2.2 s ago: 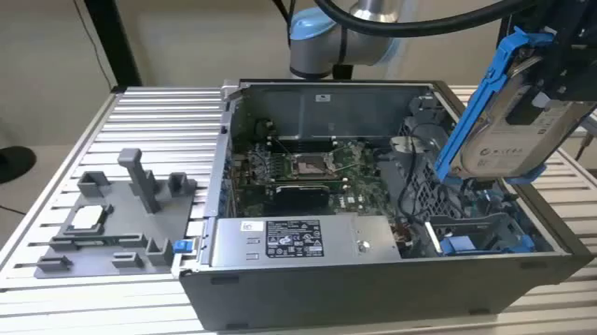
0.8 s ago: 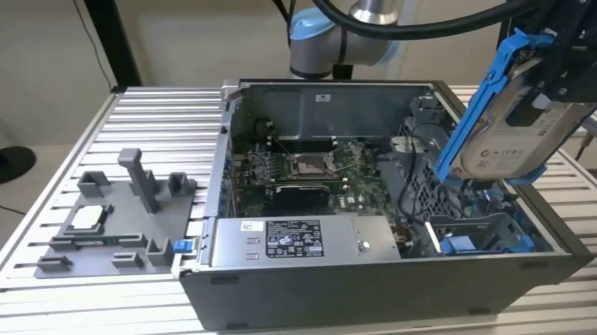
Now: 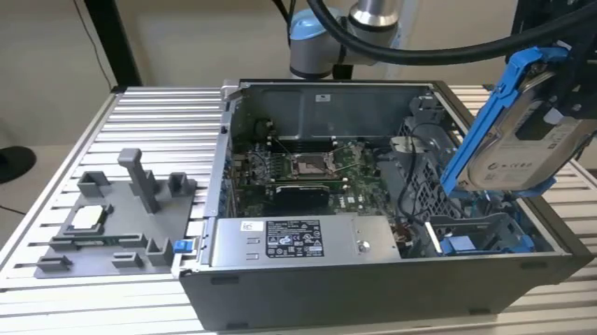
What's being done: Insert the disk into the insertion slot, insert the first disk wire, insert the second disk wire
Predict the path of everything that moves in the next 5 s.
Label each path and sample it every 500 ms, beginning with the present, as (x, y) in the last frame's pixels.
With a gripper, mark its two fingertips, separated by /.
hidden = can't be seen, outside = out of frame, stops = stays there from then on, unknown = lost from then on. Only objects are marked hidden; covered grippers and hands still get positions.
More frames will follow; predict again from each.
hard disk in blue caddy: (528, 128) (529, 131) (531, 134) (532, 137) (532, 138) (532, 139) (531, 140) (529, 143) (527, 147) (525, 150) (523, 154)
gripper: (521, 128)/(521, 128) (524, 133)/(524, 133) (526, 135)/(526, 135) (526, 135)/(526, 135) (525, 136)/(525, 136) (524, 137)/(524, 137) (524, 138)/(524, 138) (522, 140)/(522, 140) (519, 145)/(519, 145) (517, 150)/(517, 150) (516, 153)/(516, 153)

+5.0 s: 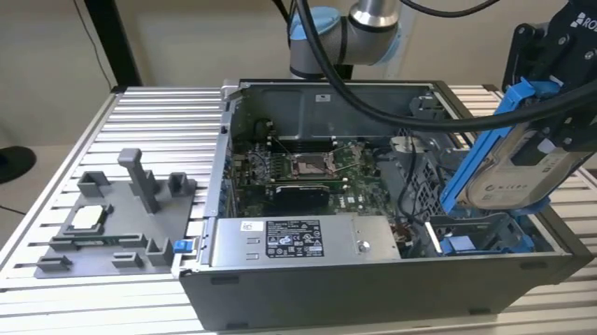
hard disk in blue caddy: (523, 154) (522, 157) (521, 159) (521, 160) (520, 162) (518, 164) (517, 166) (516, 168) (513, 172) (509, 176) (507, 180)
gripper: (516, 153)/(516, 153) (516, 156)/(516, 156) (515, 157)/(515, 157) (513, 158)/(513, 158) (513, 158)/(513, 158) (513, 158)/(513, 158) (514, 161)/(514, 161) (511, 166)/(511, 166) (507, 172)/(507, 172) (504, 176)/(504, 176) (502, 180)/(502, 180)

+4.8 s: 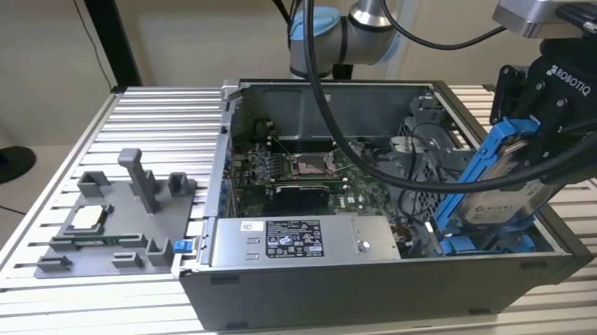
hard disk in blue caddy: (507, 179) (505, 182) (503, 185) (502, 187) (500, 190) (499, 192) (497, 195) (494, 200) (491, 204) (490, 206) (488, 210)
gripper: (503, 178)/(503, 178) (501, 182)/(501, 182) (499, 185)/(499, 185) (497, 186)/(497, 186) (495, 187)/(495, 187) (493, 190)/(493, 190) (490, 194)/(490, 194) (487, 199)/(487, 199) (483, 204)/(483, 204) stops

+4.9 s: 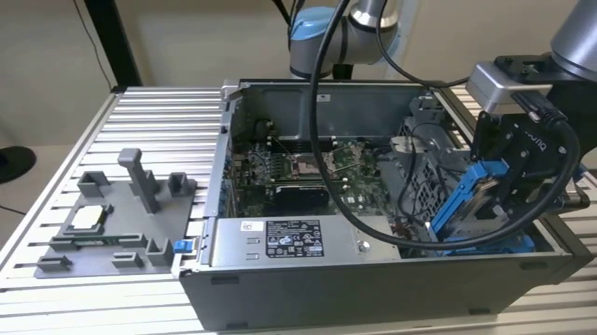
hard disk in blue caddy: (489, 207) (483, 218) (476, 229) (470, 240) (464, 251) stops
gripper: (481, 207)/(481, 207) (469, 174)/(507, 232) (471, 171)/(509, 229) (474, 165)/(514, 224) (478, 159)/(519, 218) (478, 159)/(520, 217) (479, 159)/(521, 217) (481, 158)/(524, 217) (483, 156)/(525, 215) (483, 153)/(523, 211) (478, 148)/(516, 204)

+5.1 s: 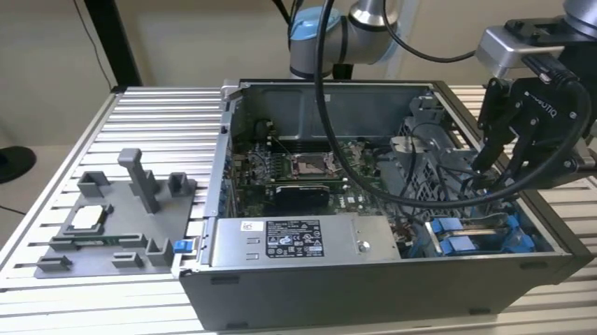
gripper: (477, 147)/(515, 203) (474, 146)/(512, 200) (473, 146)/(510, 199) (473, 148)/(511, 201) (474, 150)/(513, 203) (474, 150)/(513, 203) (474, 151)/(513, 203) (474, 151)/(513, 204) (473, 151)/(512, 204) (472, 151)/(511, 204) (477, 164)/(501, 195)

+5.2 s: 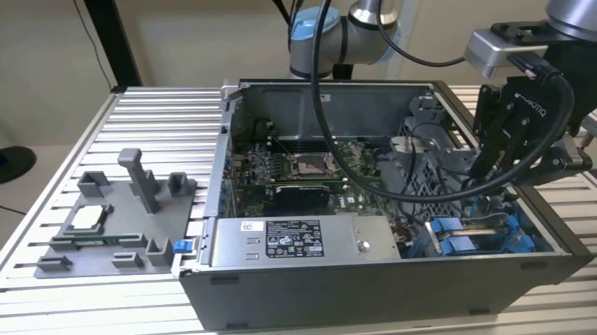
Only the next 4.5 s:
gripper: (485, 183)/(485, 183) (484, 183)/(484, 183) (484, 183)/(484, 183) (484, 185)/(484, 185) (484, 185)/(484, 185) (472, 154)/(511, 208) stops

